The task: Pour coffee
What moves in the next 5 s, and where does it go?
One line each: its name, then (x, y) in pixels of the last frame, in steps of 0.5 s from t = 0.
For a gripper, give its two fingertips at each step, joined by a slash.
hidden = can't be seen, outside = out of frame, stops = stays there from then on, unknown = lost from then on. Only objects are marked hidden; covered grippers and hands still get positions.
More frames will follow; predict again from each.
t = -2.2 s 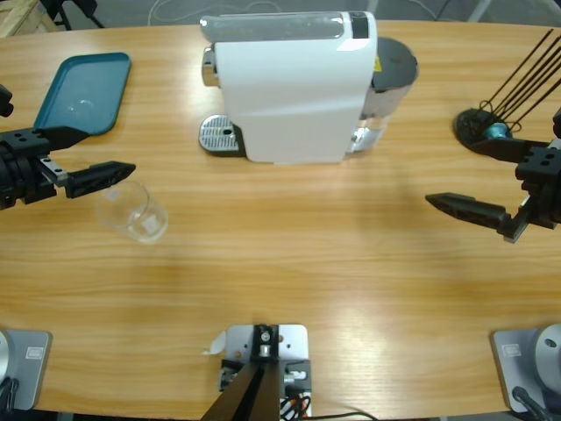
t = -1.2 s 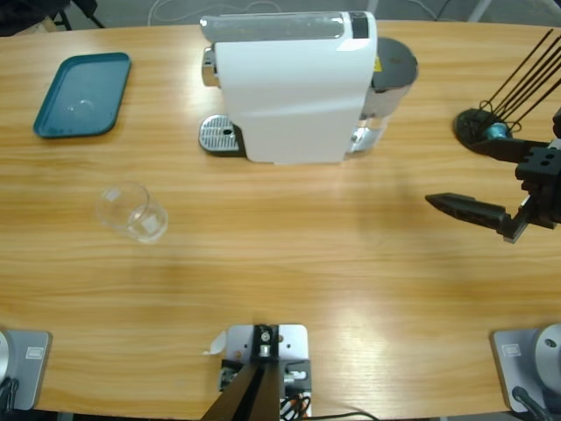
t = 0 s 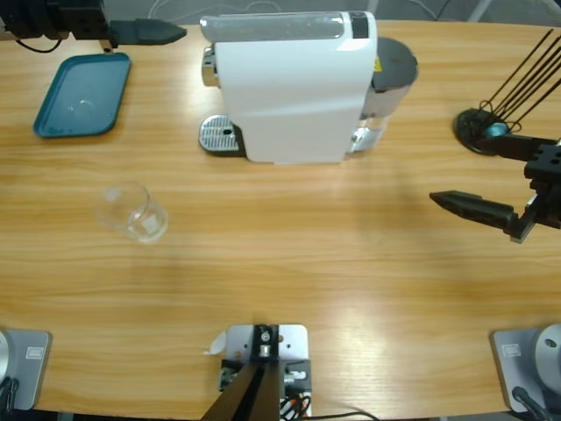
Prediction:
silver coffee machine lever: (272, 27) (272, 27) (272, 27) (272, 27) (272, 27) (272, 26) (312, 5) (333, 4) stops
robot's left gripper: (157, 24)/outside (168, 29)/outside outside (161, 18)/outside (179, 27)/outside (177, 3)/(177, 3) outside outside (13, 14)/(44, 18) outside/(12, 65) outside/(22, 97)
robot's right gripper: (457, 199)/(501, 149) (457, 199)/(501, 149) (457, 199)/(501, 149) (457, 199)/(501, 149) (457, 199)/(501, 149) (457, 199)/(501, 149) (458, 199)/(501, 149) (458, 199)/(501, 149) (453, 207)/(493, 152) (512, 124)/(557, 109) (503, 127)/(534, 136)

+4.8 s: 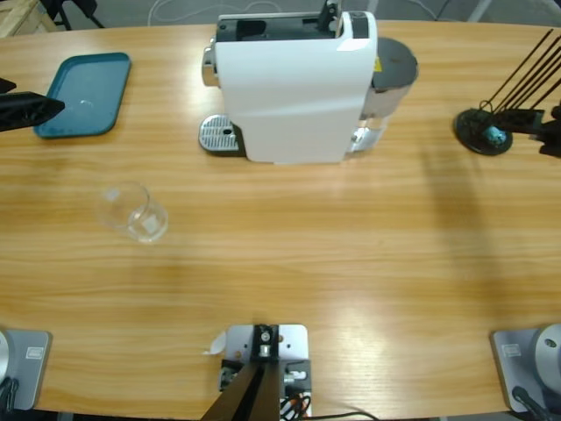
blue coffee capsule: (496, 133) (496, 133) (496, 133) (496, 133) (496, 132) (499, 131) (513, 121) hidden (457, 44) (299, 51) (250, 37)
robot's left gripper: outside/(23, 98) outside/(23, 95) outside/(24, 95) outside/(27, 98) outside/(28, 100) outside/(28, 101) outside/(30, 101) outside/(30, 100) outside/(33, 105) stops
robot's right gripper: (512, 122)/(544, 130) (505, 132)/(537, 141) (492, 133)/(522, 142) (491, 133)/(521, 142) (496, 133)/(512, 138) (506, 137)/(506, 137) (532, 126)/(532, 126) outside (485, 47)/(485, 47) (306, 34)/(306, 34) outside

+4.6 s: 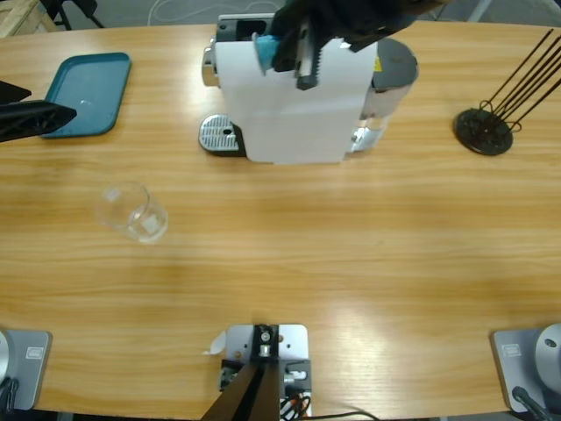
silver coffee machine lever: hidden hidden (333, 4) (333, 4) (333, 4) (333, 4) (334, 4) (335, 4) (336, 4) (333, 4) (316, 4)
blue coffee capsule: (267, 53) (246, 33) (236, 20) (239, 16) (238, 11) hidden hidden hidden hidden hidden hidden
robot's left gripper: outside/(36, 106) outside/(37, 106) outside/(37, 105) outside/(37, 105) outside/(37, 105) outside/(37, 105) outside/(37, 106) outside/(38, 107) outside/(39, 108) (3, 85)/(43, 108) (9, 88)/(49, 110)
robot's right gripper: (290, 39)/(290, 39) outside (256, 11)/(256, 11) (264, 5)/(264, 5) (254, 15)/outside (255, 23)/outside outside outside outside outside outside

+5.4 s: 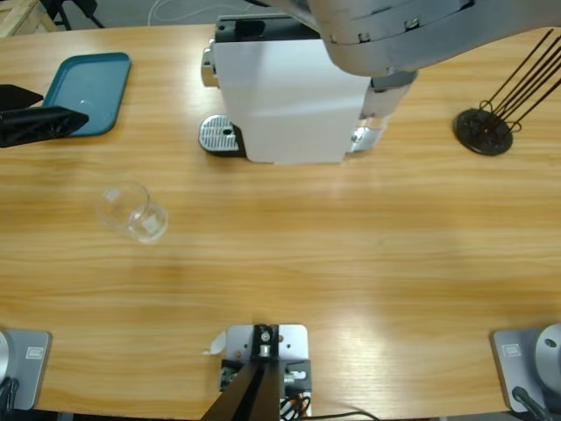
silver coffee machine lever: (285, 4) (279, 8) (273, 12) hidden hidden (272, 27) stops
robot's left gripper: (10, 89)/(50, 112) (11, 91)/(51, 113) (14, 92)/(54, 115) (15, 93)/(56, 116) (16, 93)/(56, 117) (11, 91)/(54, 116) (25, 140)/(55, 166) (68, 170)/(112, 183) (78, 185)/(125, 200) (93, 199)/(142, 216) (117, 210)/(141, 219)
robot's right gripper: outside outside outside (246, 10)/(246, 10) (242, 33)/(242, 33) outside (449, 118)/(518, 56) (448, 123)/(515, 67) (447, 133)/(513, 78) (457, 140)/(521, 85) (457, 146)/(521, 91)

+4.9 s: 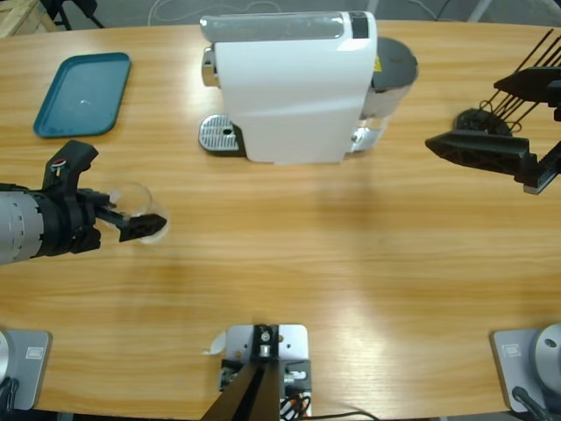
clear glass cup: (135, 212) (139, 202) (158, 172) (181, 138) (200, 111) (206, 115) stops
robot's left gripper: (113, 209)/(142, 220) (122, 207)/(138, 213) (109, 116)/(122, 125) (162, 102)/(172, 109) (183, 97)/(192, 104) (188, 89)/(217, 113) (188, 93)/(217, 118) (146, 93)/(176, 125) (24, 123)/(53, 164) (23, 130)/(54, 170) (23, 129)/(54, 169)
robot's right gripper: (458, 143)/(522, 88) (456, 151)/(517, 97) (458, 172)/(516, 118) (496, 176)/(553, 128) (504, 172)/(559, 127) (512, 173)/outside (513, 173)/outside (518, 174)/outside (480, 140)/(507, 100) outside outside

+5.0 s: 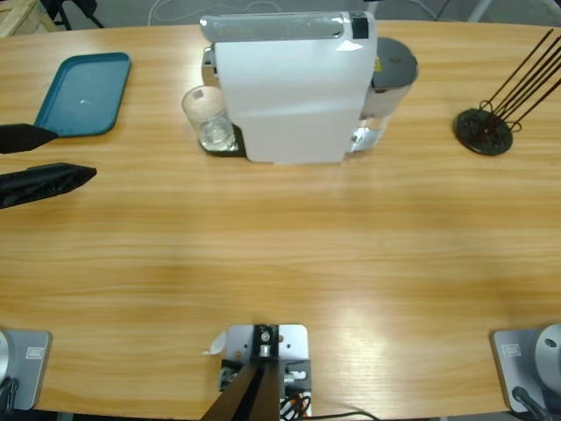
robot's right gripper: outside outside (368, 3)/(368, 3) (375, 10)/(375, 10) (371, 8)/(371, 8) outside (410, 24)/outside outside outside (383, 1)/(383, 1) outside

